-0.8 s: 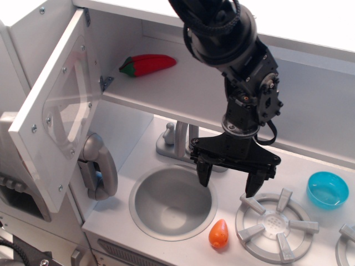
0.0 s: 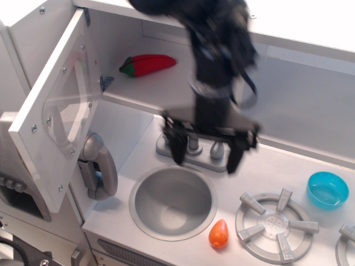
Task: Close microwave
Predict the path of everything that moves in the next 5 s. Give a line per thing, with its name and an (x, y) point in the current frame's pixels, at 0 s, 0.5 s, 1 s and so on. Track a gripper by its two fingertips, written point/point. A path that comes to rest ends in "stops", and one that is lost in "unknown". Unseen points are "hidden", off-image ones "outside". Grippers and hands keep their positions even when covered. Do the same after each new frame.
white microwave door: (60, 111) (60, 111) (60, 111) (60, 111) (71, 112) (102, 107) (136, 92) (144, 89) (144, 89) (144, 89) (151, 83)
black robot gripper: (179, 164)/(231, 173) (117, 129)/(168, 134) (54, 93)/(106, 95) (20, 98)/(71, 104) (34, 109)/(92, 120) (86, 113)/(142, 118) (144, 96)/(200, 91) (161, 76)/(222, 72) (98, 119)/(153, 125) (79, 127)/(131, 133) (110, 116)/(159, 119)

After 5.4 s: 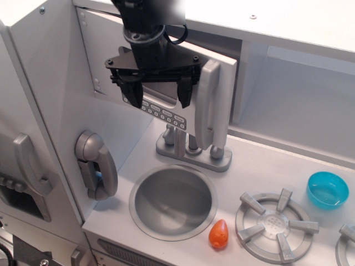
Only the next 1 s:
white microwave door: (158, 76) (162, 69) (163, 68)
black robot gripper: (138, 108)/(185, 108) (161, 89)/(206, 84) (164, 84)/(206, 79)

